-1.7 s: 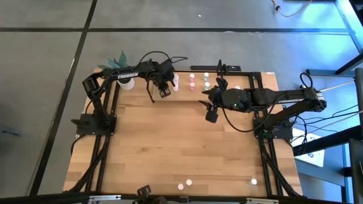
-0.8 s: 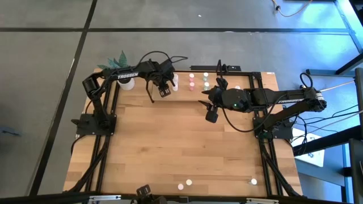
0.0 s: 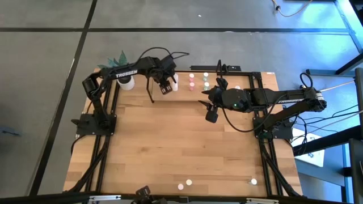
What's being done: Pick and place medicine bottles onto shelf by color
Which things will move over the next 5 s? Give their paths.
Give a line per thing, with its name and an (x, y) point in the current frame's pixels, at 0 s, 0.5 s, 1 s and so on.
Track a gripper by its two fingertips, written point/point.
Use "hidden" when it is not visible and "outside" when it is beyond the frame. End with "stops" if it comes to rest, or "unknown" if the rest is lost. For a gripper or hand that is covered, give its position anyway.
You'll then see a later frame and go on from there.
robot's left gripper: (164, 80)/(166, 85) (164, 82)/(167, 87) (164, 85)/(167, 91) (164, 87)/(167, 95) (159, 92)/(162, 102) (154, 96)/(156, 106) (151, 100)/(153, 111) (150, 101)/(152, 112) stops
robot's right gripper: (199, 101)/(202, 93) (199, 101)/(202, 93) (199, 101)/(202, 93) (199, 101)/(202, 93) (199, 101)/(202, 93) (199, 101)/(202, 93) (198, 101)/(201, 93) (196, 127)/(195, 118) (197, 134)/(195, 125) (200, 147)/(200, 139) (201, 158)/(199, 150)

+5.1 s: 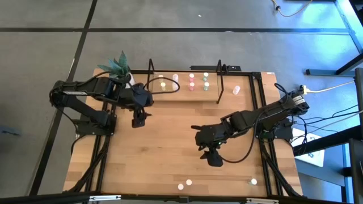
robot's left gripper: (150, 104)/(151, 115) (150, 122)/(148, 134) (148, 126)/(145, 138) stops
robot's right gripper: (201, 159)/(199, 151) (208, 163)/(205, 155) (208, 164)/(204, 156) (206, 166)/(202, 158) (203, 168)/(200, 159) (197, 166)/(193, 154) (194, 173)/(189, 157) (190, 181)/(184, 167) (194, 190)/(186, 176) stops

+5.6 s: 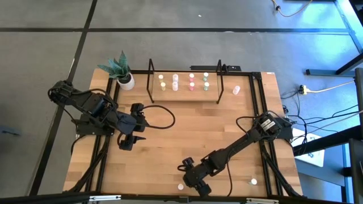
robot's left gripper: (148, 126)/(145, 139) (148, 126)/(145, 139) (148, 126)/(145, 139) (148, 126)/(145, 139) (149, 126)/(146, 138) (151, 115)/(152, 127) (150, 107)/(154, 118) stops
robot's right gripper: (190, 187)/(185, 178) (188, 184)/(185, 180) (187, 181)/(185, 176) (181, 166)/(180, 162) (173, 143)/(173, 138) (171, 120)/(171, 115) (168, 114)/(169, 110) (165, 118)/(165, 114) (166, 123)/(165, 120) stops

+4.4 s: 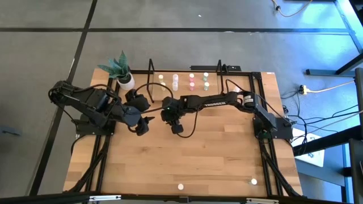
robot's left gripper: (150, 106)/(154, 117) (150, 106)/(154, 117) (150, 106)/(154, 117) (150, 107)/(154, 117) (150, 107)/(154, 118) (149, 111)/(152, 122) (161, 122)/(163, 133) (165, 117)/(168, 126) stops
robot's right gripper: (166, 123)/(165, 120) (166, 124)/(165, 119) (167, 123)/(165, 117) (168, 122)/(167, 116) (170, 123)/(169, 116) (180, 121)/(179, 114) (193, 124)/(191, 116) stops

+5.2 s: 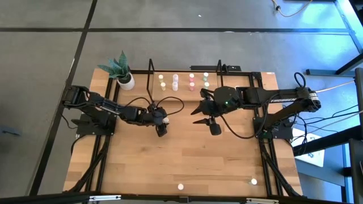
yellow medicine bottle with white cap: (166, 121) (166, 121) (166, 121) (166, 119) (167, 111) (164, 92) (163, 86) (162, 88) (162, 90) stops
robot's left gripper: (165, 116)/(169, 124) (165, 116)/(169, 124) (166, 116)/(168, 122) (167, 119)/(168, 122) (168, 112)/(170, 114) (163, 90)/(165, 92) (163, 89)/(165, 91) (164, 90)/(165, 92) stops
robot's right gripper: (193, 123)/(191, 115) (193, 123)/(191, 115) (193, 123)/(191, 115) (193, 123)/(191, 115) (193, 123)/(191, 115) (193, 121)/(191, 113) (191, 112)/(192, 104) (191, 112)/(192, 104) (191, 112)/(192, 104) (190, 112)/(190, 105) (187, 104)/(190, 97)

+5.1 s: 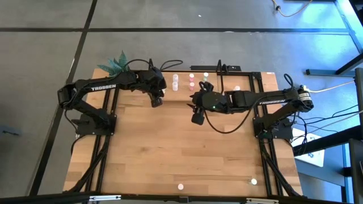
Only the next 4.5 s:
yellow medicine bottle with white cap: (162, 91) (164, 91) (167, 90) (170, 89) (170, 88) hidden (162, 93) stops
robot's left gripper: (163, 91)/(163, 94) (163, 91)/(164, 94) (168, 95)/(169, 98) (170, 92)/(171, 95) (169, 88)/(171, 90) (165, 89)/(167, 91) (161, 93)/(164, 94) stops

